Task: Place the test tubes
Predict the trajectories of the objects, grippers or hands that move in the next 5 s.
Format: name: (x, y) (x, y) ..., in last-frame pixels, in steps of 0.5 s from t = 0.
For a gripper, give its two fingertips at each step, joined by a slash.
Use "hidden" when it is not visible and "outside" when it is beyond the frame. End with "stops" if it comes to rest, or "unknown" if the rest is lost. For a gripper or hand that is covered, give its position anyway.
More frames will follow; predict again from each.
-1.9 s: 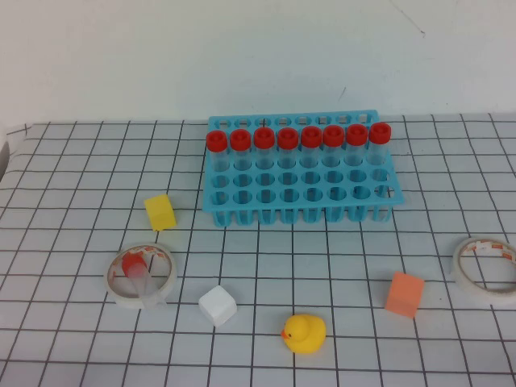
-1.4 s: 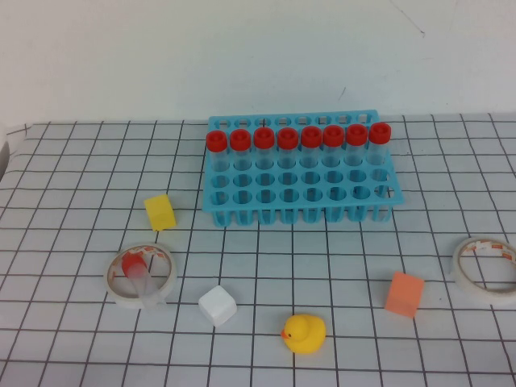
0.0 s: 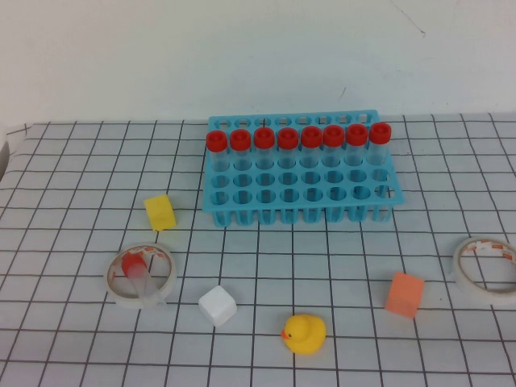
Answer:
right gripper: outside outside outside (396, 245)/(401, 232) (239, 238)/(249, 221) (177, 257)/(189, 237) (151, 288)/(168, 263) (137, 309)/(157, 282) (137, 312)/(161, 286) (131, 307)/(165, 286) (129, 302)/(164, 283)

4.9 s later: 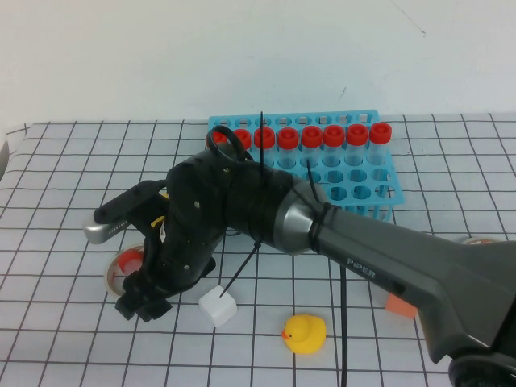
clear test tube with red cap: (139, 280) (139, 280) (138, 280) (131, 282) (120, 246) (129, 168) (152, 109) (227, 134) (308, 184) (272, 209) (210, 249)
white tape roll: (140, 275) (140, 275) (140, 275) (132, 278) (120, 282) stops
left gripper: outside outside outside outside outside outside outside outside (143, 224)/(135, 213) (196, 261)/(163, 234) (185, 211)/(145, 192)
right gripper: (131, 305)/(166, 286) (121, 292)/(156, 273) (123, 299)/(156, 280) (127, 302)/(150, 284) (130, 264)/(141, 249) (145, 195)/(157, 176) (177, 153)/(194, 131) (244, 187)/(267, 162) (308, 240)/(337, 214) (272, 268)/(303, 240) (208, 310)/(236, 279)

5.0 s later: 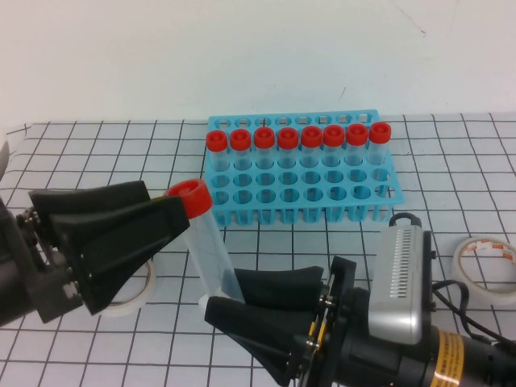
clear test tube with red cap: (210, 249) (196, 245) (181, 241) (166, 236) (158, 217) (135, 178) (97, 123) (93, 125) (78, 114) (75, 111) (149, 117)
left gripper: (185, 211)/(145, 192) (181, 208)/(144, 193) (178, 205)/(142, 194) (175, 202)/(141, 195) (172, 184)/(137, 177) (153, 146)/(118, 138) (118, 93)/(83, 83) (117, 102)/(81, 88) (103, 92)/(65, 80) (99, 87)/(61, 77) (175, 97)/(136, 91)
right gripper: (208, 310)/(236, 279) (196, 306)/(223, 273) (185, 302)/(210, 268) (173, 298)/(197, 262) (181, 308)/(211, 250) (185, 313)/(219, 244) outside outside outside outside outside

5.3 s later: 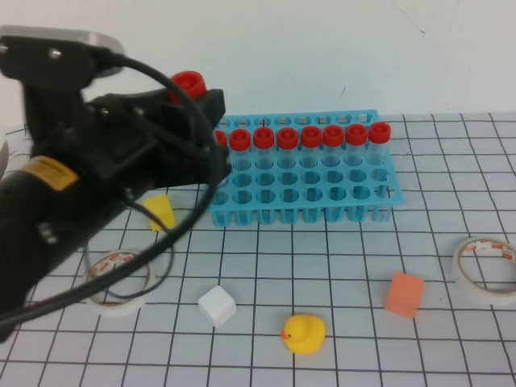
clear test tube with red cap: (193, 121) (214, 125) (193, 137) (219, 151) (218, 152) (220, 159) (221, 168) (223, 184) stops
left gripper: (220, 103)/(181, 100) (235, 110)/(200, 108) (209, 123)/(178, 121) (232, 137)/(205, 135) (230, 138)/(203, 136) (231, 146)/(204, 144) (232, 144)/(202, 140) (207, 114)/(168, 108) (124, 130)/(98, 123) (41, 145)/(28, 139) (14, 275)/(3, 271)

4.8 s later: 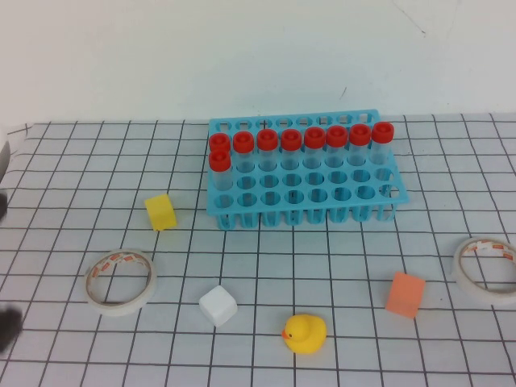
left gripper: (3, 203)/(0, 197) (24, 346)/(6, 345) outside outside outside outside outside outside outside outside outside

